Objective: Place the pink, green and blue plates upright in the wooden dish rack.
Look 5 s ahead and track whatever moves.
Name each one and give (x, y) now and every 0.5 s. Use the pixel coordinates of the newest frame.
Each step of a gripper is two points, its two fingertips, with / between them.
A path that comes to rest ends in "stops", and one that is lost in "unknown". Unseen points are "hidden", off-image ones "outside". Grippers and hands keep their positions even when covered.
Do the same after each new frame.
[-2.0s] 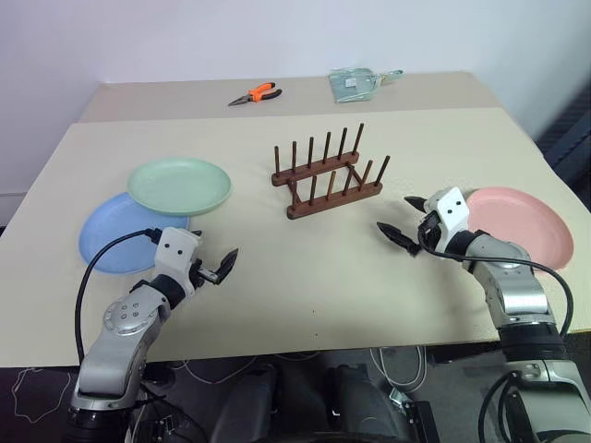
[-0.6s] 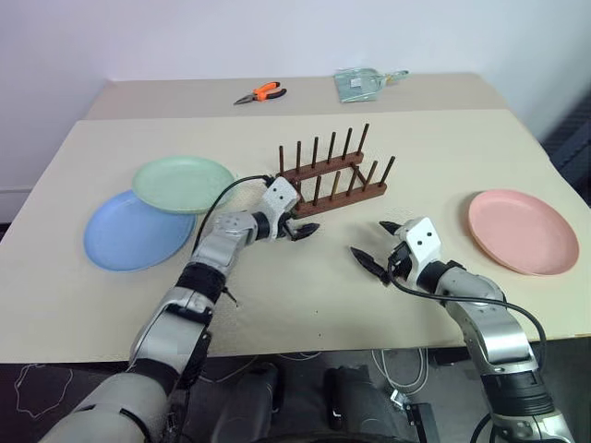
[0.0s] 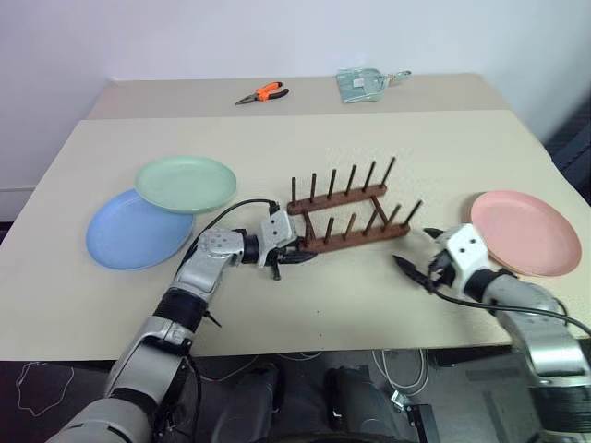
wooden dish rack: (350, 211) (346, 220) (353, 208) (351, 195) stops
pink plate: (522, 231) (522, 231) (522, 231) (522, 231) (521, 223) (521, 209) (470, 161) (428, 146) (409, 157) (408, 162) (408, 162)
left gripper: (309, 239)/(319, 254) (282, 246)/(290, 269) (322, 245)/(327, 252) (309, 235)/(315, 240) (320, 242)/(324, 247) (332, 242)/(337, 247) (329, 241)/(332, 247) (326, 241)/(330, 247) (316, 230)/(335, 254) (193, 165)/(226, 165) (145, 187)/(169, 175)
right gripper: (392, 255)/(422, 229) (408, 269)/(428, 250) (377, 244)/(382, 240) (404, 240)/(422, 225) (452, 235)/(468, 221) (479, 227)/(486, 220) (445, 165)/(453, 161) (422, 137)/(429, 136) (425, 124)/(447, 115) (346, 176)/(365, 126) (296, 220)/(309, 167)

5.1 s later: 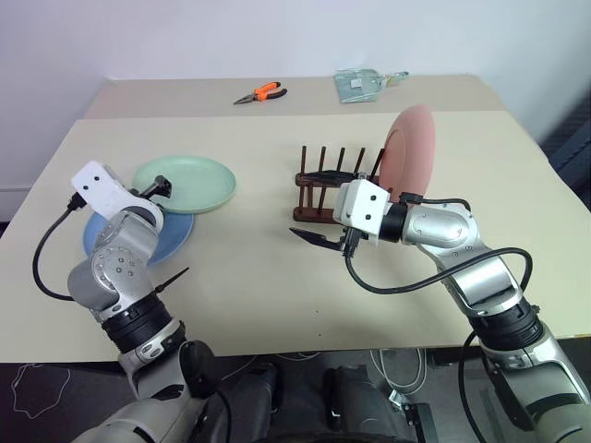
green plate: (184, 186) (241, 142) (301, 100) (313, 103) (335, 95) (353, 108) (359, 138) (360, 160) stops
blue plate: (139, 230) (139, 230) (139, 230) (139, 230) (139, 230) (139, 230) (139, 230) (139, 230) (139, 230) (139, 228) (201, 171)
left gripper: (140, 197)/(162, 183) (192, 145)/(202, 138) (240, 93)/(249, 90) (211, 78)/(236, 71) (157, 105)/(192, 103) (255, 202)/(279, 218) (271, 207)/(295, 226) (260, 205)/(287, 223) (164, 195)/(199, 198) (93, 245)/(109, 232) (151, 178)/(159, 172)
right gripper: (289, 228)/(300, 176) (286, 211)/(298, 158) (287, 188)/(295, 143) (301, 165)/(300, 158) (319, 136)/(328, 133) (344, 112)/(361, 114) (349, 127)/(367, 126) (339, 126)/(378, 104) (304, 142)/(337, 85) (267, 201)/(282, 145) (261, 216)/(272, 161)

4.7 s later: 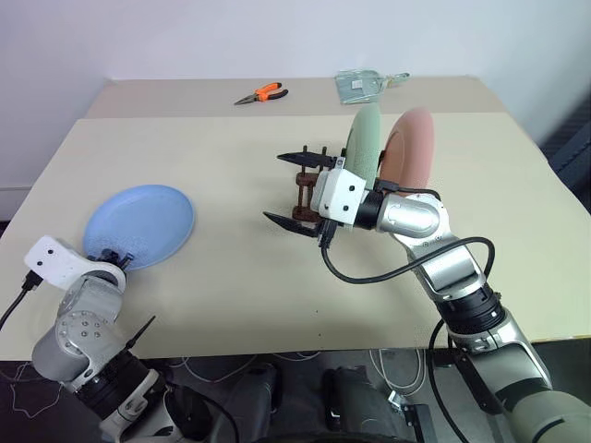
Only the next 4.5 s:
blue plate: (139, 227) (242, 134) (253, 129) (265, 125) (269, 90) (288, 107) (301, 145) (307, 154) (311, 156) (314, 157)
left gripper: (100, 259)/(109, 249) (186, 124)/(192, 120) (151, 78)/(179, 66) (117, 31)/(166, 12) (145, 165)/(188, 171) (207, 214)/(242, 228) (222, 219)/(256, 234) (220, 220)/(254, 235) (216, 221)/(249, 236) (197, 221)/(230, 236)
right gripper: (262, 212)/(276, 157) (260, 218)/(269, 164) (256, 201)/(260, 171) (252, 185)/(252, 178) (251, 132)/(268, 127) (277, 106)/(296, 109) (290, 115)/(305, 120) (335, 110)/(361, 103) (389, 101)/(430, 79) (445, 140)/(490, 118)

